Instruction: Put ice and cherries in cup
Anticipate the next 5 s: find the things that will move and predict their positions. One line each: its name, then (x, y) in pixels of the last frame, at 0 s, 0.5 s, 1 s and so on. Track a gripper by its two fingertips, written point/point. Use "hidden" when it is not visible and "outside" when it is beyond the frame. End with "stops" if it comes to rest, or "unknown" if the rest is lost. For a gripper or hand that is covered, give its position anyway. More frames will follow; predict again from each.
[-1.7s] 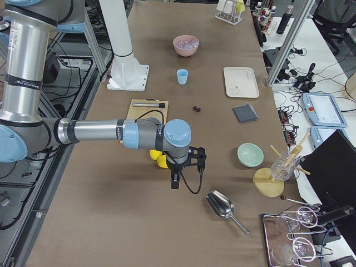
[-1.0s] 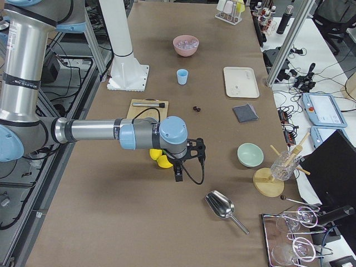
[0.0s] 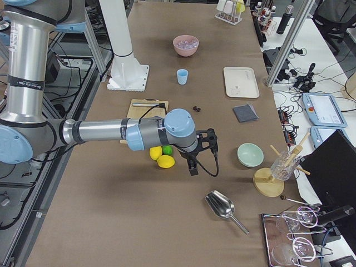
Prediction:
robot's left gripper: outside outside (205, 1)/(200, 6) (201, 13)/(198, 16) (195, 25)/(192, 27) (194, 37)/(191, 40) (194, 40)/(191, 45) (193, 42)/(190, 48) stops
robot's right gripper: (192, 151)/(195, 170) (194, 149)/(198, 168) (197, 138)/(200, 157) (198, 131)/(200, 149) (199, 126)/(200, 144) (197, 127)/(199, 144) (197, 127)/(198, 145) stops

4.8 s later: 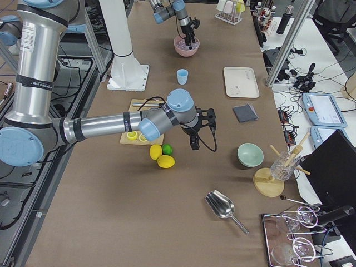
clear ice cube: (191, 47) (192, 47) (193, 47) (193, 47) (192, 46) (192, 45) (190, 51) (188, 59) (186, 65) hidden hidden
robot's left gripper: (194, 44)/(191, 50) (194, 45)/(191, 50) (194, 47)/(193, 49) (194, 46)/(193, 49) (194, 45)/(192, 47) (193, 44)/(192, 46) (194, 50)/(193, 52) (189, 59)/(188, 60) (185, 65)/(184, 66) (183, 67)/(182, 69) (182, 67)/(181, 68)

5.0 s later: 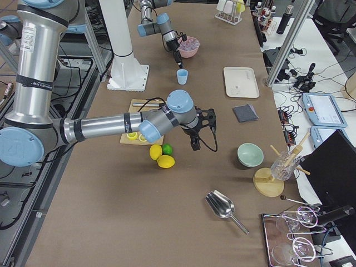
robot's left gripper: (182, 67)/(181, 69) (182, 63)/(180, 65) (188, 51)/(186, 54) (196, 40)/(194, 45) (197, 40)/(195, 44) (195, 43)/(194, 46) stops

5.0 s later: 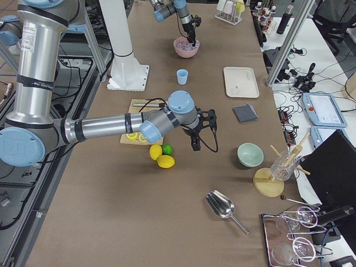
clear ice cube: (194, 46) (194, 46) (195, 47) (195, 47) (195, 47) (195, 47) (195, 47) (195, 48) (192, 54) (190, 59) (187, 65)
robot's left gripper: (195, 44)/(194, 47) (195, 45)/(195, 45) (195, 44)/(195, 44) (196, 45)/(195, 48) (196, 46)/(195, 48) (196, 47)/(195, 49) (196, 47)/(195, 50) (196, 47)/(195, 49) (196, 44)/(195, 46) (193, 54)/(193, 55) (185, 65)/(185, 66)

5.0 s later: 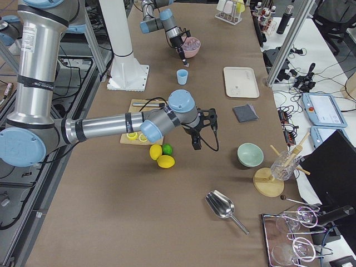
robot's left gripper: (186, 65)/(186, 65) (184, 67)/(184, 68) (184, 63)/(183, 66) (189, 45)/(187, 50) (196, 23)/(195, 29) (198, 3)/(195, 9) outside stops
robot's right gripper: (198, 129)/(199, 146) (198, 129)/(200, 146) (199, 127)/(201, 144) (207, 115)/(208, 131) (206, 101)/(205, 116) (194, 89)/(191, 101) (185, 89)/(182, 100) (190, 97)/(187, 106) (194, 103)/(193, 108) stops

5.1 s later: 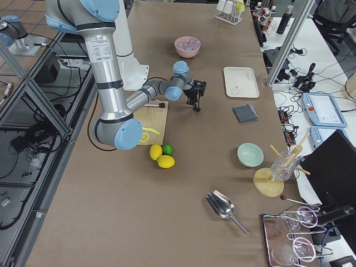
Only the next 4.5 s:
dark red cherries: (197, 109) (197, 109) (197, 109) (197, 109) (197, 109) (197, 107) (197, 104) (194, 96) (188, 85) (182, 74)
robot's right gripper: (196, 102)/(195, 106) (195, 102)/(195, 102) (195, 103)/(195, 103) (196, 100)/(194, 106) (197, 101)/(193, 109) (197, 103)/(194, 107) (195, 102)/(195, 102) (196, 89)/(196, 89) (190, 70)/(190, 70) (179, 70)/(179, 70)

